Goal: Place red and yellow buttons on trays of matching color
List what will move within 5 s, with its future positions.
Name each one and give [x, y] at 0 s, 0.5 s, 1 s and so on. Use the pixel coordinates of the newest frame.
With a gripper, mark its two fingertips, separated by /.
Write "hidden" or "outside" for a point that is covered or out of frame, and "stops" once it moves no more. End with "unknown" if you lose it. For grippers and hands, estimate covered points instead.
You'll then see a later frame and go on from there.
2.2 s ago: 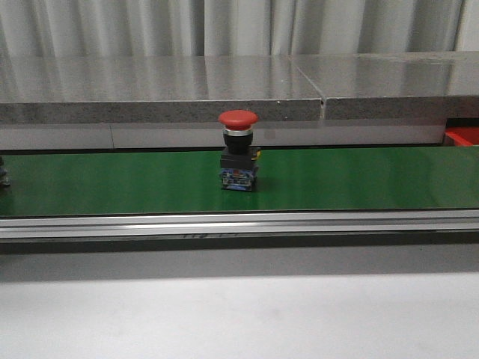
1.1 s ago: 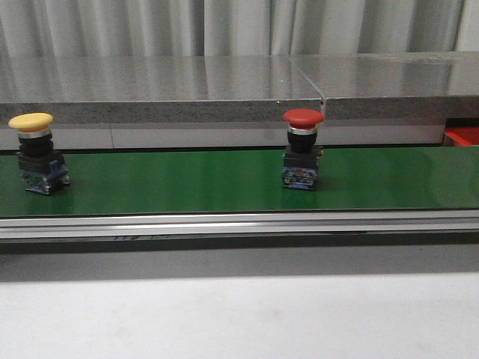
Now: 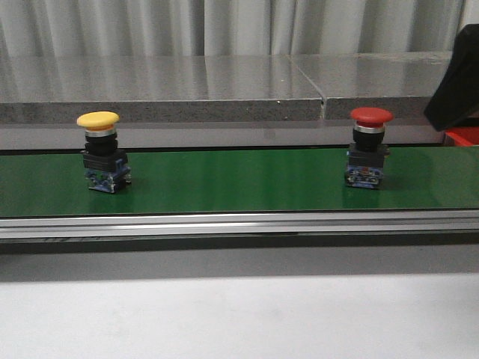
red push button: [368, 148] [393, 148] [412, 148] hidden hidden hidden hidden hidden hidden hidden hidden
yellow push button: [104, 153] [133, 152] [163, 152] [194, 151] [223, 150] [250, 150] [278, 149] [301, 149] [321, 148] [357, 147] [390, 147]
robot's right gripper: [451, 111]/outside [382, 134]/[425, 129] [402, 115]/[425, 115] outside outside outside outside outside outside outside outside

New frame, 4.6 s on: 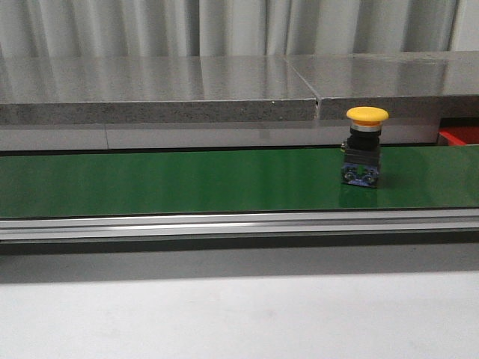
yellow push button: [364, 147] [396, 147] [429, 147] [455, 147] [464, 149] hidden hidden hidden hidden hidden hidden
robot's right gripper: outside outside [455, 140]/outside [439, 144]/outside [472, 113]/outside outside outside outside outside outside outside

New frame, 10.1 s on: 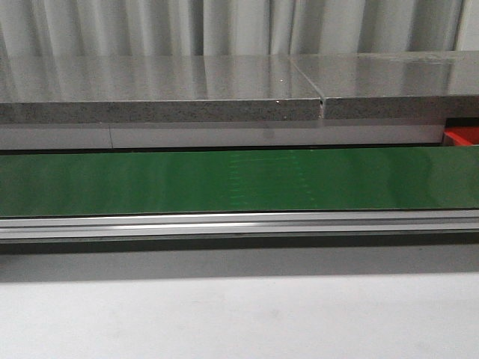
red push button: hidden hidden hidden hidden hidden hidden hidden [8, 157] [26, 151] [56, 150] [93, 149]

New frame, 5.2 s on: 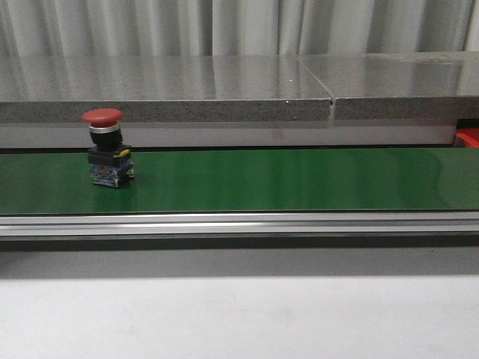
red push button: [108, 148] [138, 147] [161, 148] [189, 148] [220, 147] [250, 147] [278, 146] [304, 146] [333, 145] [357, 138] [381, 132]
yellow push button: hidden hidden hidden hidden [0, 177] [9, 165] [22, 154] [48, 154] [77, 153] [105, 153] [133, 152]
robot's right gripper: outside outside outside outside outside outside outside outside outside [419, 124]/[466, 122] [378, 136]/[416, 133]

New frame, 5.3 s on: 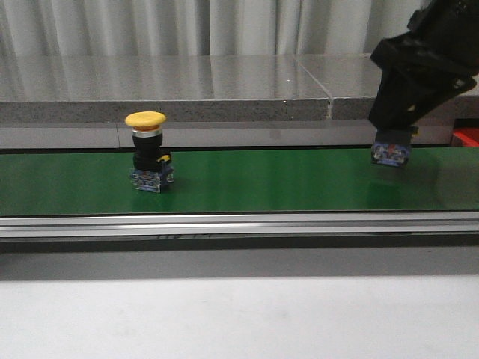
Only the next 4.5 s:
yellow push button: [150, 152] [180, 152] [211, 151] [244, 150] [274, 150] [300, 150] [319, 149] [343, 149] [379, 148] [412, 148]
robot's right gripper: [386, 114]/[408, 113] outside outside outside outside outside outside outside outside [459, 136]/outside

